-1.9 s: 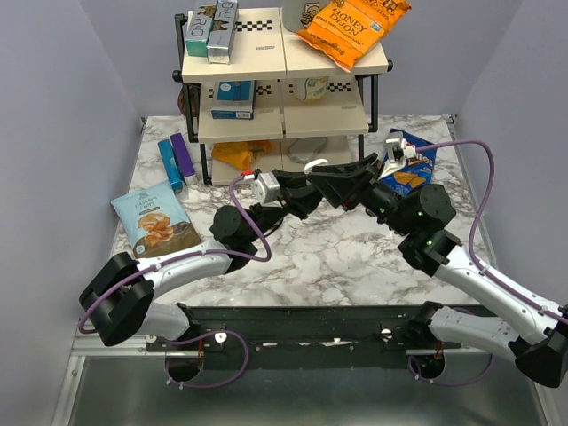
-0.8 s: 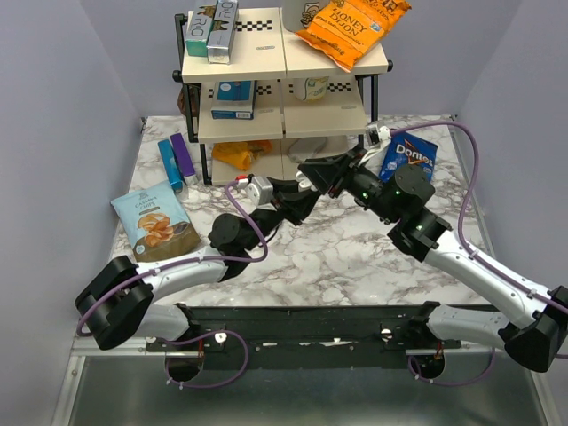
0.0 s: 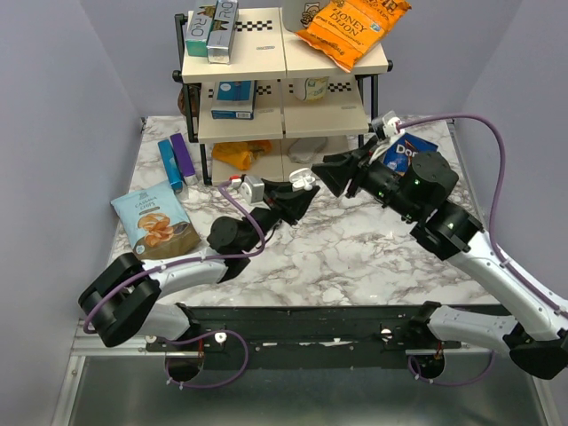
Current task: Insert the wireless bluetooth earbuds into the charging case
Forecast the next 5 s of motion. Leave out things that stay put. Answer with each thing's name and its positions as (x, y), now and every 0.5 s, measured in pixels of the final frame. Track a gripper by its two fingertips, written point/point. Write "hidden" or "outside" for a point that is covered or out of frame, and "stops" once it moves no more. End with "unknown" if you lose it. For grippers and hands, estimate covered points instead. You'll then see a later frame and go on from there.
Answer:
white charging case: (303, 178) (304, 172) (304, 172) (304, 172) (304, 172) (304, 174) (271, 193) (248, 206) stops
white earbud: (299, 184) (301, 178) (301, 178) (302, 178) (302, 178) (302, 180) (269, 198) (246, 211) stops
robot's left gripper: (313, 179)/(318, 184) (314, 172)/(320, 177) (314, 173)/(320, 178) (315, 173)/(320, 177) (315, 173)/(320, 178) (314, 174)/(320, 180) (282, 194)/(288, 200) (257, 205)/(263, 210) (257, 209)/(264, 214) stops
robot's right gripper: (313, 166)/(323, 158) (308, 187)/(321, 179) (310, 178)/(325, 170) (308, 179)/(322, 171) (313, 177)/(317, 175) (317, 171)/(320, 168) (318, 210)/(320, 207) (307, 251)/(309, 248) (311, 252)/(312, 249) (307, 247)/(317, 238) (311, 252)/(311, 252)

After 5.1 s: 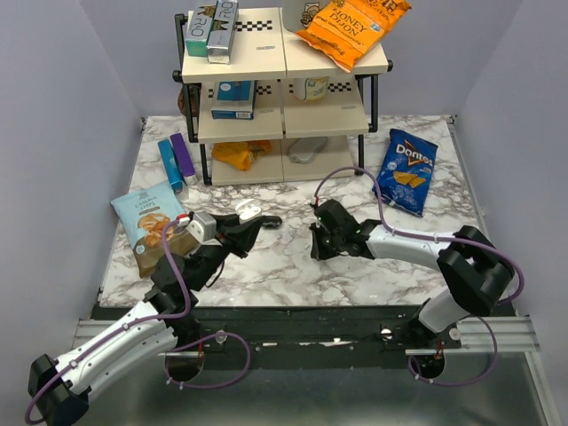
white charging case: (248, 210) (249, 210) (250, 210) (250, 210) (250, 211) (249, 211) (249, 211) (249, 211) (249, 211) (249, 211) (268, 191)
white earbud: (247, 215) (248, 215) (248, 215) (248, 215) (248, 216) (248, 216) (248, 216) (248, 216) (248, 216) (248, 216) (266, 196)
white earbud: (311, 242) (311, 242) (311, 242) (311, 242) (311, 242) hidden hidden hidden hidden hidden (329, 162)
robot's left gripper: (259, 210)/(265, 214) (260, 210)/(266, 215) (261, 210)/(267, 215) (261, 210)/(267, 215) (259, 211)/(266, 216) (260, 211)/(266, 216) (260, 211)/(266, 216) (260, 212)/(266, 217) (260, 212)/(266, 217) (260, 212)/(266, 217) (269, 202)/(275, 207)
robot's right gripper: (312, 255)/(312, 255) (313, 250)/(313, 250) (314, 242)/(314, 242) (313, 233)/(324, 228) (303, 236)/(315, 229) (302, 242)/(313, 234) (302, 244)/(312, 237) (303, 243)/(310, 238) (305, 242)/(308, 240) (310, 238)/(312, 237) (314, 178)/(317, 176)

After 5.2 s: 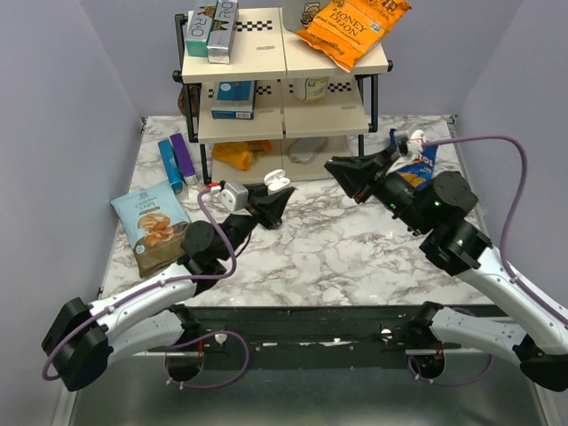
white charging case: (277, 181) (301, 163) (306, 164) (308, 165) (306, 165) (306, 167) stops
white earbud: (275, 186) (298, 169) (302, 170) (304, 170) (303, 171) (303, 172) stops
white earbud: (329, 162) (328, 166) (317, 164) (310, 160) (310, 155) (309, 156) (308, 158) (308, 160) (307, 163) stops
robot's left gripper: (286, 180)/(293, 186) (312, 162)/(318, 169) (318, 162)/(324, 169) (320, 165)/(325, 172) (319, 165)/(325, 172) (321, 167)/(326, 174) stops
robot's right gripper: (327, 162)/(330, 159) (326, 166)/(329, 162) (310, 167)/(312, 163) (307, 159)/(310, 155) (309, 154)/(312, 152) (307, 155)/(311, 152) (305, 158)/(308, 155) (306, 161)/(309, 158) (305, 164)/(308, 160) stops

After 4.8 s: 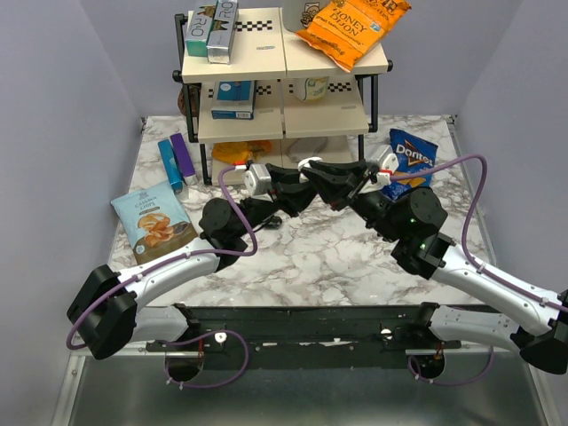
white charging case: (310, 169) (310, 169) (307, 169) (300, 190) (302, 196) (304, 203) (304, 204) hidden hidden hidden (314, 229)
white earbud: (304, 176) (304, 176) (304, 175) (296, 194) hidden hidden hidden hidden hidden hidden hidden
white earbud: (306, 165) (308, 166) (311, 174) (305, 193) hidden hidden hidden hidden hidden hidden hidden
robot's left gripper: (322, 169)/(327, 176) (322, 169)/(327, 176) (320, 169)/(325, 177) (311, 190)/(315, 199) (314, 203)/(317, 213) (315, 203)/(318, 213) (312, 198)/(317, 206) (314, 227)/(319, 227) (319, 227)/(324, 227) (317, 227)/(324, 227) (305, 231)/(315, 231)
robot's right gripper: (304, 166)/(307, 163) (305, 166)/(312, 159) (315, 165)/(330, 152) (323, 144)/(323, 144) (305, 178)/(305, 178) (304, 190)/(304, 190) (340, 191)/(341, 190) (342, 225)/(345, 224) stops

